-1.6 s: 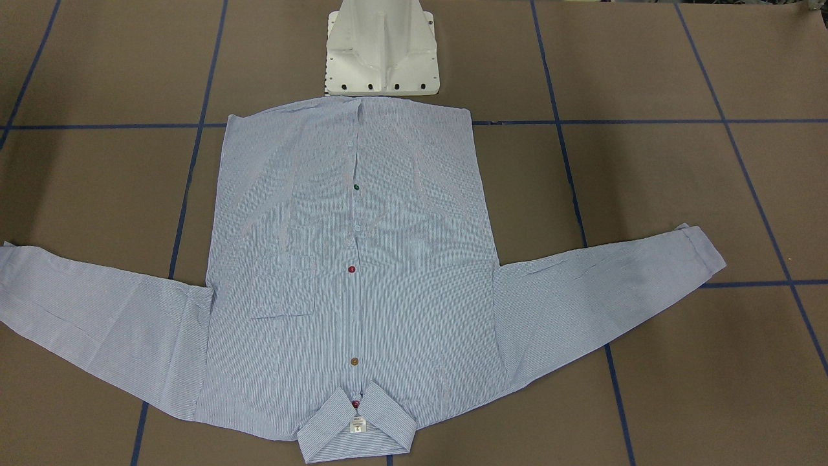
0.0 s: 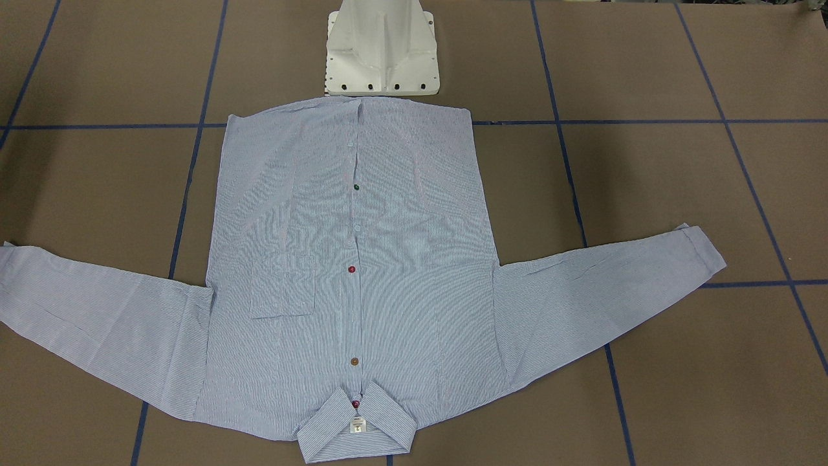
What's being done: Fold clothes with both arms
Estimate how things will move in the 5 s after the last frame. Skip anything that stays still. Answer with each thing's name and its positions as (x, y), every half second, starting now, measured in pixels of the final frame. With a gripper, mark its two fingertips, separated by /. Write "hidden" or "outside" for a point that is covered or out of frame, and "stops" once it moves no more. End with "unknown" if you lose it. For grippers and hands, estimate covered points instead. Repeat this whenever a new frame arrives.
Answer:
robot's right gripper: outside outside outside (4, 239)/outside (11, 246)/outside (17, 246)/outside (15, 245)/outside (12, 243)/outside (12, 245)/outside (11, 246)/outside outside

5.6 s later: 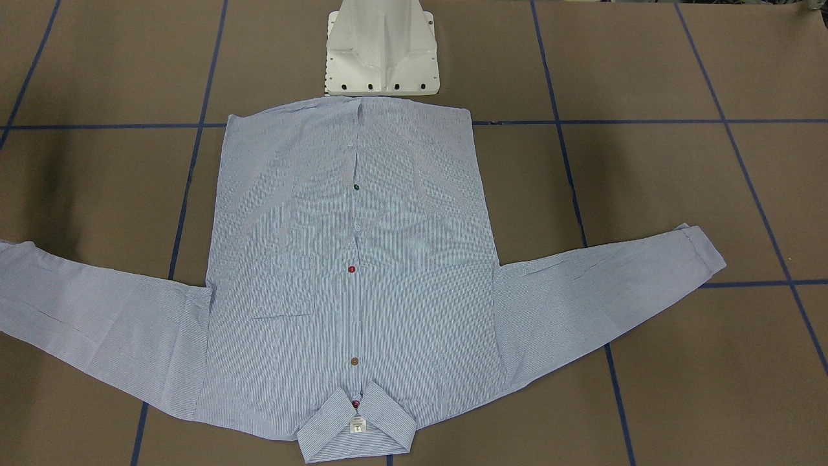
light blue striped shirt: (354, 283) (370, 281) (381, 279) stops
robot's left gripper: outside outside outside outside outside outside outside outside outside outside (813, 232)/(777, 235)
robot's right gripper: outside (110, 242)/(109, 242) (267, 248)/(267, 248) (355, 269)/(354, 270) (385, 273)/(385, 273) (406, 257)/(406, 257) (414, 260)/(413, 260) (436, 278)/(435, 279) (470, 263)/(435, 280) (454, 254)/(404, 268) (359, 254)/(305, 264)

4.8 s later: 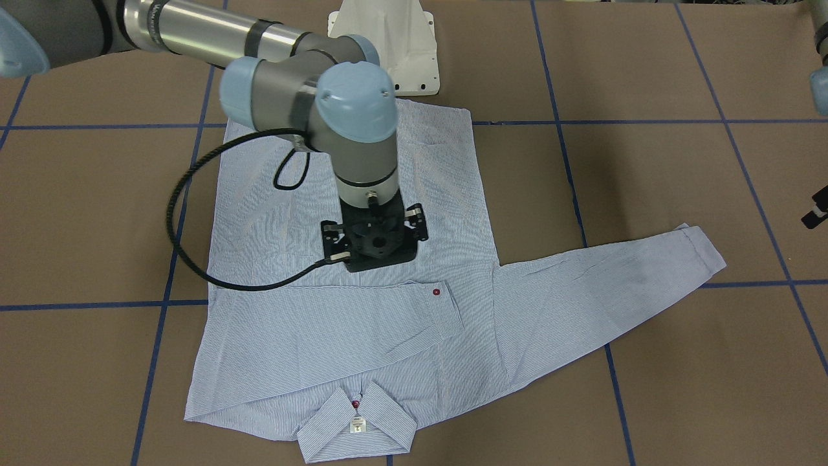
robot's left gripper: outside/(808, 226) (759, 232)/(729, 240) (722, 235)/(697, 244) (720, 240)/(703, 247) (719, 243)/(705, 248) (716, 244)/(703, 250) (712, 246)/(705, 249) (705, 246)/(705, 246) (690, 240)/(690, 240) (638, 245)/(637, 245) (557, 247)/(556, 247)
robot's right gripper: (407, 256)/(354, 267) (294, 248)/(237, 258) (238, 236)/(178, 245) (232, 231)/(172, 240) (233, 231)/(173, 240) (232, 232)/(172, 240) (231, 232)/(171, 241) (229, 232)/(169, 241) (214, 233)/(154, 240) (156, 227)/(95, 234) (87, 216)/(24, 225)

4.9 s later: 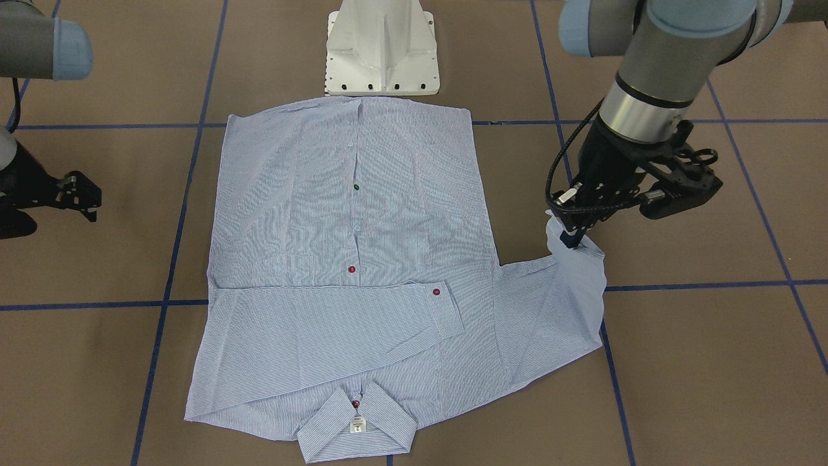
light blue striped shirt: (373, 278) (363, 277) (355, 275) stops
robot's left gripper: (568, 245)/(568, 245) (455, 272)/(455, 272) (391, 285)/(391, 286) (357, 268)/(357, 268) (343, 257)/(343, 257) (318, 251)/(318, 251) (304, 275)/(304, 275) (288, 259)/(267, 258) (293, 250)/(244, 243) (325, 251)/(275, 247) (398, 235)/(350, 230)
robot's right gripper: (95, 218)/(32, 226) (60, 212)/outside (57, 212)/outside (57, 213)/outside (56, 214)/outside (56, 215)/outside (56, 215)/outside (54, 217)/outside (56, 218)/outside (70, 217)/(8, 223) (115, 190)/(64, 195)

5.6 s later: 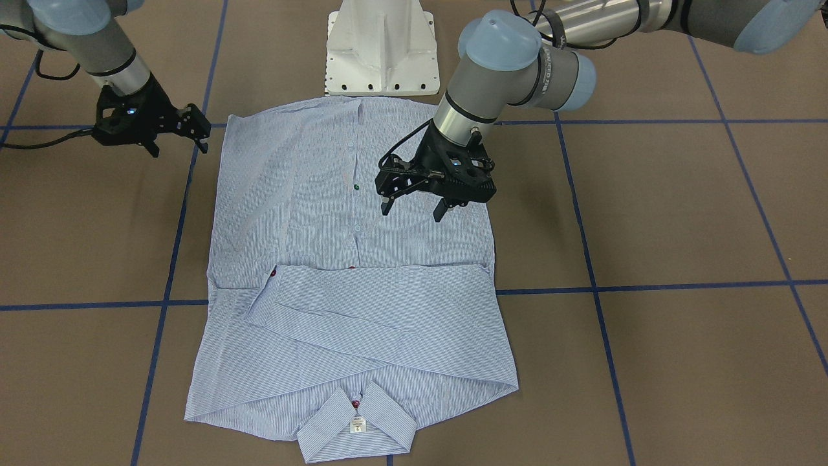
robot's left gripper: (433, 220)/(385, 213) (436, 221)/(388, 214) (438, 221)/(390, 215) (438, 221)/(390, 214) (438, 221)/(390, 215) (438, 221)/(391, 215) (440, 222)/(392, 215) (444, 223)/(397, 217) (469, 211)/(425, 206) (490, 169)/(448, 168) (489, 134)/(450, 137)
robot's right gripper: (203, 151)/(158, 155) (231, 135)/(189, 140) (241, 130)/(201, 134) (241, 127)/(209, 130) (242, 125)/(222, 126) (240, 125)/(231, 125) (238, 123)/(229, 123) (234, 123)/(232, 123) (236, 122)/(235, 122) stops

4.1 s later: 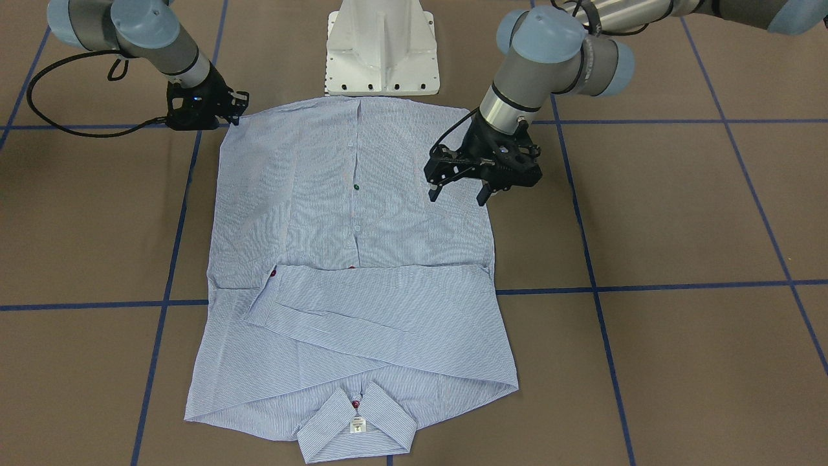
robot's left gripper: (477, 204)/(432, 199) (491, 162)/(450, 163) (486, 129)/(449, 133) (472, 115)/(443, 120) (476, 118)/(450, 121) (484, 119)/(459, 120) (479, 119)/(455, 120) (471, 121)/(450, 122) (472, 122)/(452, 123) (470, 122)/(454, 124) (465, 121)/(455, 122)

